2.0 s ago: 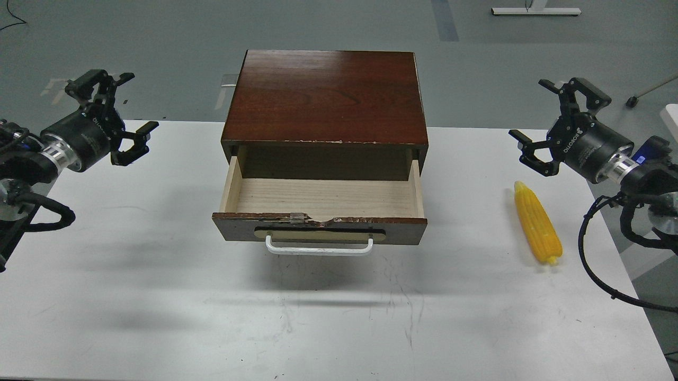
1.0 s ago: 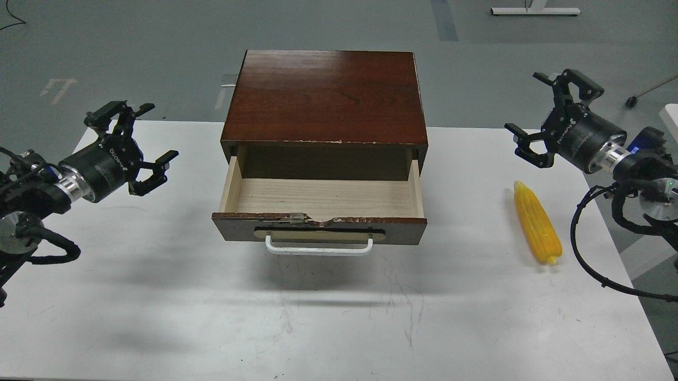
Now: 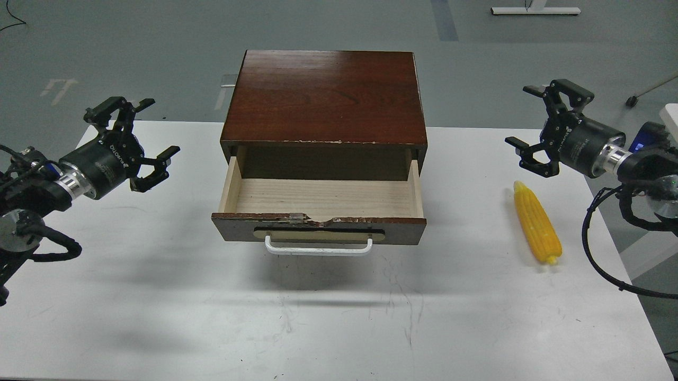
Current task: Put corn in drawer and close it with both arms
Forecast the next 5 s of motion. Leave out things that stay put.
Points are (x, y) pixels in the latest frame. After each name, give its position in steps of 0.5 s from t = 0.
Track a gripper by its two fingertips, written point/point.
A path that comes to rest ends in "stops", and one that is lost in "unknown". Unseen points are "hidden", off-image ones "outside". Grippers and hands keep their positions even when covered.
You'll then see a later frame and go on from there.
yellow corn cob: (537, 223) (537, 223) (535, 223) (527, 207) (405, 79) (293, 128) (292, 177) (297, 195) stops
robot's left gripper: (145, 97)/(171, 140) (147, 100)/(173, 143) (142, 104)/(168, 147) (142, 106)/(167, 148) (135, 104)/(160, 147) (127, 101)/(153, 144) (119, 100)/(146, 143) (119, 105)/(145, 148) (106, 96)/(133, 139) (130, 80)/(143, 120) (184, 16)/(175, 36)
robot's right gripper: (527, 89)/(509, 136) (535, 157)/(574, 164) (505, 213)/(537, 211) (514, 206)/(514, 206) (442, 26)/(442, 26) (264, 155)/(266, 147) (288, 200)/(299, 153) (281, 175)/(296, 128) outside/(416, 15) (558, 40)/(528, 85) (564, 77)/(531, 118)

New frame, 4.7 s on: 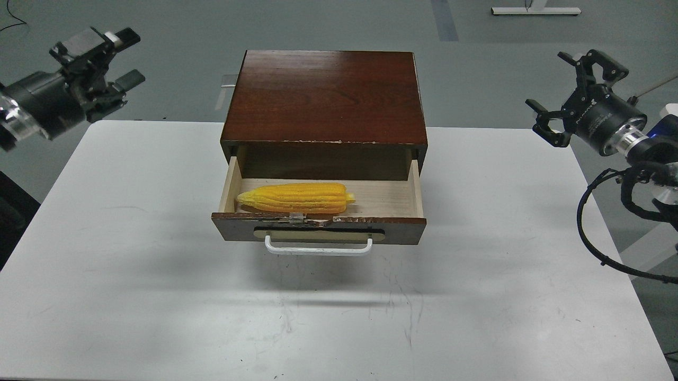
yellow corn cob: (297, 197) (297, 197) (297, 197) (297, 197) (297, 197) (297, 197) (297, 197) (297, 197) (297, 187) (300, 166) (301, 154)
wooden drawer with white handle: (321, 200) (321, 200) (321, 200) (321, 200) (321, 200) (321, 200) (321, 200) (321, 200) (321, 193) (322, 178) (323, 170)
robot's left gripper: (128, 14)/(137, 54) (235, 66)/(214, 51) (275, 191)/(275, 191) (293, 177)/(293, 177) (331, 268)/(331, 268) (350, 269)/(350, 269) (343, 274)/(343, 274) (329, 266)/(329, 266) (320, 248)/(320, 248) (313, 230)/(313, 230) (320, 217)/(320, 217)
robot's right gripper: (560, 58)/(529, 100) (562, 96)/(531, 135) (562, 113)/(533, 151) (571, 131)/(544, 168) (568, 146)/(544, 182) (568, 151)/(545, 186) stops

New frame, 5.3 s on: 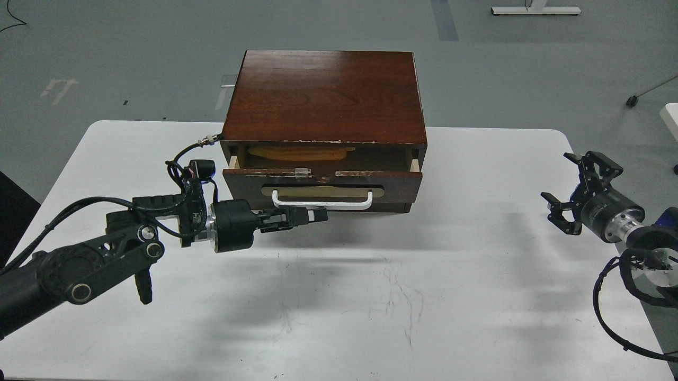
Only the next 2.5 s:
wooden drawer with white handle: (323, 165) (323, 159) (323, 151) stops
robot's left gripper: (327, 210)/(327, 210) (339, 200)/(339, 200) (335, 182)/(335, 182) (334, 177)/(334, 177) (345, 181)/(333, 189) (170, 11)/(185, 52)
robot's right gripper: (567, 156)/(545, 192) (567, 157)/(545, 192) (567, 157)/(545, 192) (566, 157)/(544, 193) (568, 153)/(546, 189) (561, 81)/(528, 119)

